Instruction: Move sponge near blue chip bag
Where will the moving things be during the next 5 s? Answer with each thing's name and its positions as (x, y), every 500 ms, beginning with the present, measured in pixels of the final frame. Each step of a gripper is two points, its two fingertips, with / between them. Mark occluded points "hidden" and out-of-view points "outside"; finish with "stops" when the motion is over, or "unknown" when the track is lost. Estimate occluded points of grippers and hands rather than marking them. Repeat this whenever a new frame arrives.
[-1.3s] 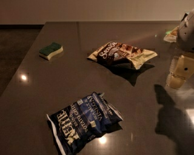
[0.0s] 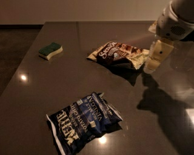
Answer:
robot gripper: (147, 72)/(150, 30) (126, 64)/(131, 26) (105, 60)/(111, 24) (90, 58)/(96, 24) (75, 54)/(83, 24) (72, 54)/(80, 24) (66, 55)/(73, 25) (58, 56)/(65, 27) (55, 58)/(61, 29) (54, 59)/(59, 33) (54, 58)/(58, 37)

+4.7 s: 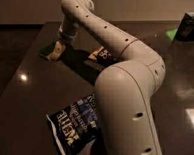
green and yellow sponge: (51, 51) (51, 50) (51, 49) (52, 49) (52, 48) (50, 49) (51, 53) (53, 59) (55, 65) (53, 75) (52, 85)
robot gripper: (54, 60)/(59, 34) (54, 57)/(58, 38) (55, 54)/(56, 43) (57, 54)/(59, 42) (58, 53)/(60, 41) (57, 55)/(59, 42) (58, 60)/(60, 46) (61, 66)/(63, 51) (64, 73)/(66, 57) (63, 82)/(65, 66) (61, 90)/(64, 75)

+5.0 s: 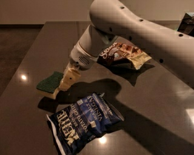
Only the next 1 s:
green and yellow sponge: (52, 85) (51, 89) (52, 90)
robot gripper: (61, 90)/(64, 75) (61, 95)/(64, 79) (62, 96)/(65, 79)

